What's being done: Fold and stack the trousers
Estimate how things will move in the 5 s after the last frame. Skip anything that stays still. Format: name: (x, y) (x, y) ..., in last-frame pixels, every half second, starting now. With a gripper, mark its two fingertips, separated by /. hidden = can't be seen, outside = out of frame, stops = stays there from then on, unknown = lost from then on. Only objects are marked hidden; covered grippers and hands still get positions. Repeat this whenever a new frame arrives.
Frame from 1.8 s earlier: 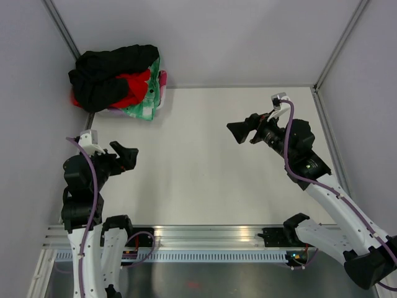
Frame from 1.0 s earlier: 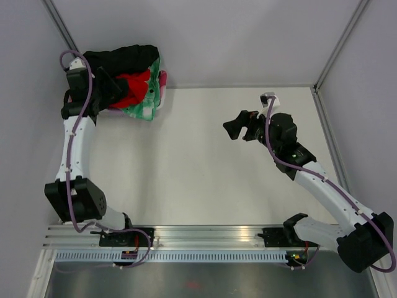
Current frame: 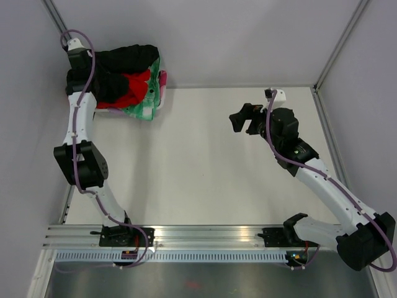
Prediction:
black trousers: (109, 70) (152, 78) (157, 112) (157, 121) (156, 121) (159, 121) (181, 153) (205, 188) (211, 196) (212, 196) (210, 178)
robot's left gripper: (103, 70)/(103, 70) (189, 56)/(189, 56) (232, 159)/(248, 171) (124, 85)/(145, 76) (133, 77)/(148, 72) (141, 66)/(141, 66) (209, 117)/(209, 117) (194, 163)/(213, 169) (144, 159)/(161, 149) (158, 152)/(158, 152) (153, 124)/(153, 124)
robot's right gripper: (231, 116)/(250, 115) (268, 97)/(288, 107) (300, 101)/(321, 115) (231, 117)/(250, 118) (229, 116)/(248, 116) (230, 111)/(249, 112) (282, 98)/(301, 109) (261, 134)/(279, 141) (248, 179)/(265, 186) (244, 192)/(250, 195) (250, 137)/(250, 137)

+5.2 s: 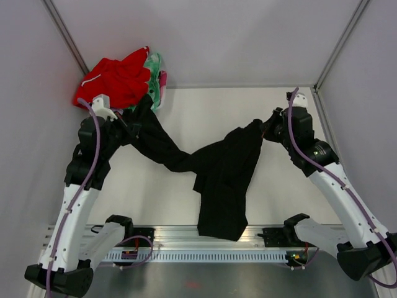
black trousers: (210, 171) (217, 176) (216, 176) (216, 176) (218, 173) (216, 165) (214, 167) (212, 170) stops
robot's left gripper: (141, 123)/(141, 123) (145, 172)/(145, 172) (134, 167)/(153, 159) (144, 180)/(161, 172) (155, 174)/(155, 174) (118, 101)/(118, 101) (129, 148)/(129, 148) (128, 179)/(146, 167) (107, 182)/(118, 164) (112, 186)/(120, 170) (113, 175)/(113, 175)
robot's right gripper: (261, 125)/(261, 125) (261, 167)/(282, 171) (244, 125)/(263, 127) (239, 136)/(251, 138) (246, 145)/(246, 145) (279, 73)/(279, 73) (280, 124)/(280, 124) (271, 151)/(271, 151) stops

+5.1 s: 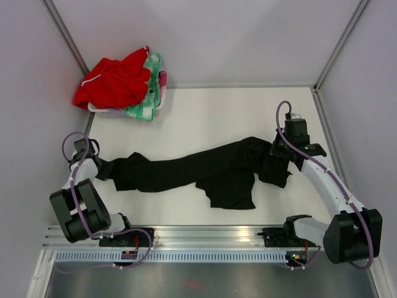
black trousers: (210, 169) (205, 169) (208, 170) (210, 171) (212, 171) (208, 168) (194, 163) (208, 169) (208, 169) (208, 168) (207, 144)
robot's left gripper: (111, 173)/(111, 173) (87, 144)/(87, 144) (91, 150)/(91, 150) (94, 154)/(94, 154) (95, 155)/(95, 155) (89, 142)/(89, 142) (74, 125)/(74, 125) (95, 154)/(95, 154) (95, 154)/(95, 154) (95, 154)/(95, 154) (81, 114)/(81, 114)
robot's right gripper: (271, 149)/(271, 149) (271, 135)/(287, 142) (271, 154)/(283, 164) (268, 167)/(278, 175) (267, 178)/(275, 189) (281, 145)/(281, 145) (277, 143)/(277, 143) (273, 139)/(289, 148) (274, 148)/(288, 157) (279, 148)/(285, 153) (292, 93)/(292, 93)

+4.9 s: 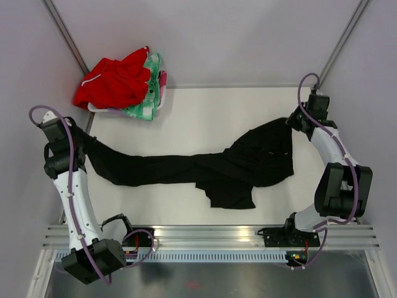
black trousers: (207, 164) (209, 117) (214, 164) (217, 178) (216, 179) (216, 179) (216, 179) (216, 179) (216, 177) (221, 163) (222, 162)
robot's left gripper: (92, 138)/(92, 138) (41, 65)/(41, 65) (79, 124)/(79, 124) (115, 182)/(131, 166) (193, 129)/(213, 131) (208, 123)/(225, 127) (208, 126)/(221, 133) (214, 132)/(223, 138) (214, 130)/(214, 130) (122, 75)/(122, 75) (125, 123)/(134, 122)
robot's right gripper: (286, 121)/(286, 121) (317, 53)/(317, 53) (301, 103)/(301, 103) (294, 155)/(294, 155) (303, 159)/(303, 159) (304, 153)/(304, 153) (304, 151)/(304, 151) (304, 148)/(304, 148) (306, 145)/(306, 145) (308, 112)/(308, 112) (310, 109)/(310, 109)

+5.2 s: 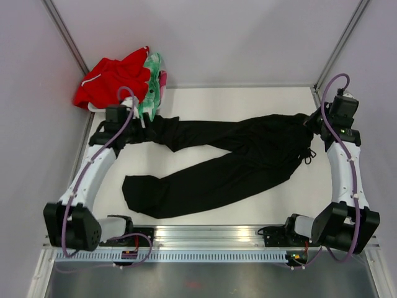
black trousers: (222, 162) (222, 163) (222, 163) (222, 164) (217, 166) (211, 168) (211, 168) (211, 167) (210, 160) stops
robot's left gripper: (140, 136)/(156, 134) (163, 125)/(178, 125) (168, 118)/(180, 119) (166, 126)/(166, 126) (125, 165)/(126, 164) (108, 169)/(122, 153) (120, 165)/(129, 155) (124, 158)/(124, 158) (111, 123)/(111, 123) (115, 131)/(115, 131) (117, 133)/(117, 133)
robot's right gripper: (305, 120)/(305, 120) (298, 132)/(298, 132) (297, 133)/(297, 133) (296, 134)/(296, 134) (293, 137)/(293, 137) (292, 137)/(292, 137) (291, 139)/(291, 139) (293, 133)/(293, 133) (297, 120)/(299, 121) (301, 96)/(316, 105) (287, 127)/(300, 134)

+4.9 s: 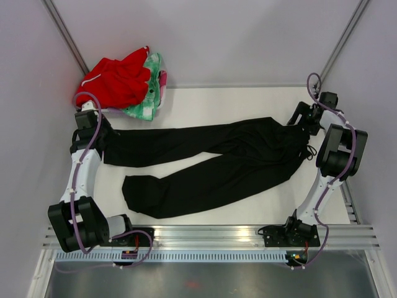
black trousers: (210, 163) (210, 162) (210, 149) (207, 134) (202, 179) (209, 170) (214, 149) (217, 145) stops
robot's left gripper: (116, 133)/(116, 133) (118, 135)/(118, 135) (105, 107)/(105, 107) (58, 92)/(58, 92) (102, 128)/(102, 128) (105, 130)/(105, 130) (96, 124)/(96, 124) (98, 128)/(98, 128) (94, 142)/(106, 127) (155, 164)/(173, 159) (156, 184)/(171, 178)
robot's right gripper: (288, 124)/(302, 131) (286, 131)/(288, 131) (295, 94)/(295, 94) (323, 73)/(323, 73) (305, 145)/(305, 145) (296, 120)/(296, 120) (313, 104)/(313, 104) (306, 101)/(306, 101) (287, 93)/(299, 100) (296, 117)/(311, 128) (298, 142)/(310, 156)

